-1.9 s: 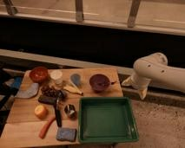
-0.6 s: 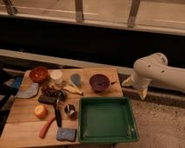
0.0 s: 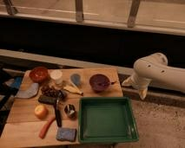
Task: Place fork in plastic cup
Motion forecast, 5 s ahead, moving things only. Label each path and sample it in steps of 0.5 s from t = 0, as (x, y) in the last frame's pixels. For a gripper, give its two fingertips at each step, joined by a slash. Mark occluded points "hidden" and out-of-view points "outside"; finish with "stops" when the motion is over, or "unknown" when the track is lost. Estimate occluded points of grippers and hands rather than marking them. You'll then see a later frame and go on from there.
robot's right gripper: (126, 84)/(145, 97) (125, 83)/(144, 95) (111, 77)/(130, 87) (111, 77)/(130, 87) (112, 76)/(130, 85) (109, 77)/(126, 85) (106, 77)/(123, 85) (105, 78)/(121, 85) (105, 77)/(121, 85) (108, 76)/(122, 83) (113, 82)/(117, 84)

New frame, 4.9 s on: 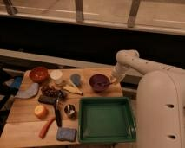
black plastic fork: (107, 84) (106, 83) (105, 81) (103, 78) (98, 74) (90, 73) (82, 75) (79, 76) (80, 75) (81, 75) (79, 77)
robot's right gripper: (112, 81)/(118, 84) (115, 82)/(116, 82) (115, 77)/(116, 78) (113, 74)/(114, 74) (107, 69)/(108, 69) (98, 69)/(100, 69) (91, 70)/(92, 71) (88, 70)/(89, 71) (90, 69)/(91, 69) (89, 69)/(90, 70) (84, 71)/(92, 74)

